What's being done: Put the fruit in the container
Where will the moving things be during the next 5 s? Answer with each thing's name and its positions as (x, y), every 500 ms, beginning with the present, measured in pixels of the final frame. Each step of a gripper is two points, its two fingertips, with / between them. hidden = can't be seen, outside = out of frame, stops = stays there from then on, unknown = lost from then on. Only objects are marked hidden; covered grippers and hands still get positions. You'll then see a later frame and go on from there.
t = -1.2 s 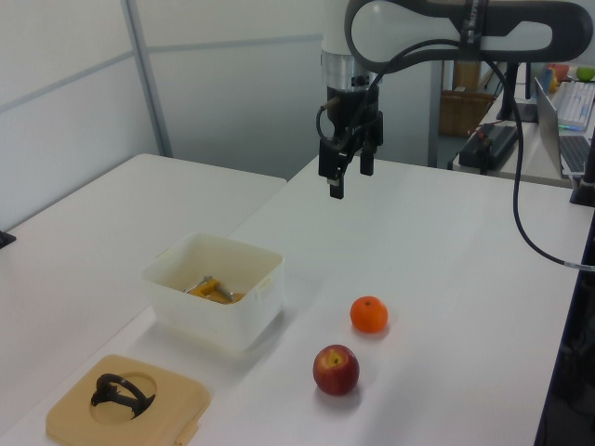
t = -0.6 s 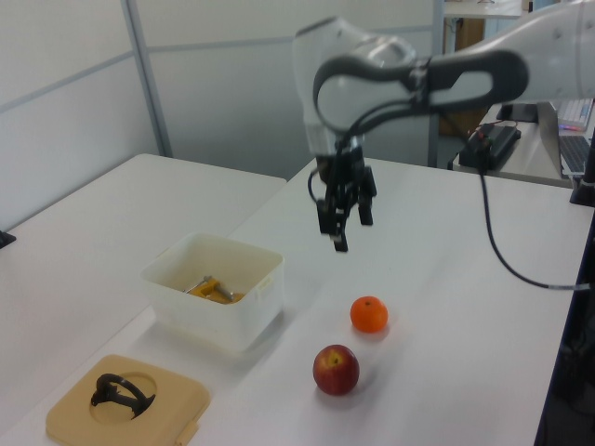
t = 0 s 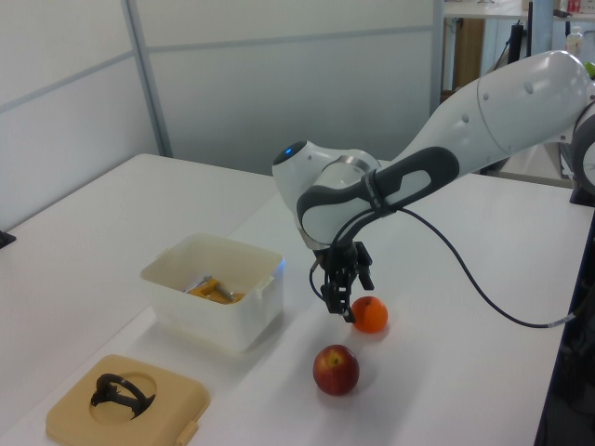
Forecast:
orange: (369, 315) (363, 304) (324, 256) (260, 246) (244, 293) stops
red apple: (336, 370) (336, 370) (336, 370) (336, 370) (336, 370) (336, 370) (338, 369) (339, 364) (307, 316) (253, 263) (215, 284)
gripper: (369, 290)/(352, 320) (376, 304)/(362, 332) (336, 238)/(319, 262) (261, 227)/(238, 247) (251, 247)/(222, 270) (291, 290)/(265, 323) (337, 336)/(323, 375) (348, 349)/(336, 389) (313, 304)/(297, 337) (258, 237)/(234, 263) (248, 250)/(218, 275)

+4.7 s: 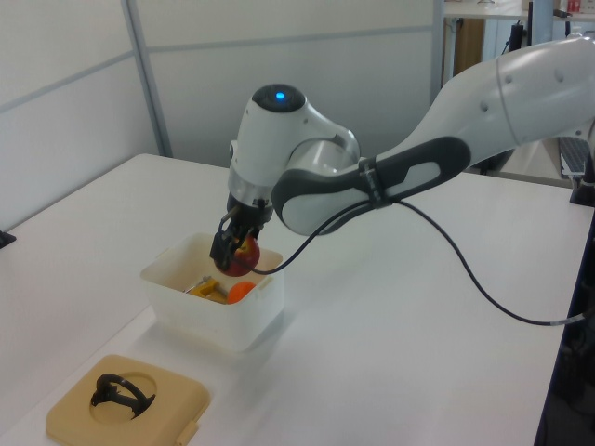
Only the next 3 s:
red apple: (236, 254) (203, 301) (184, 293) (177, 289) stops
gripper: (249, 243)/(223, 267) (247, 247)/(216, 270) (312, 236)/(281, 264) (357, 196)/(330, 219) (362, 182)/(336, 205) (366, 177)/(340, 199) (372, 173)/(344, 194)

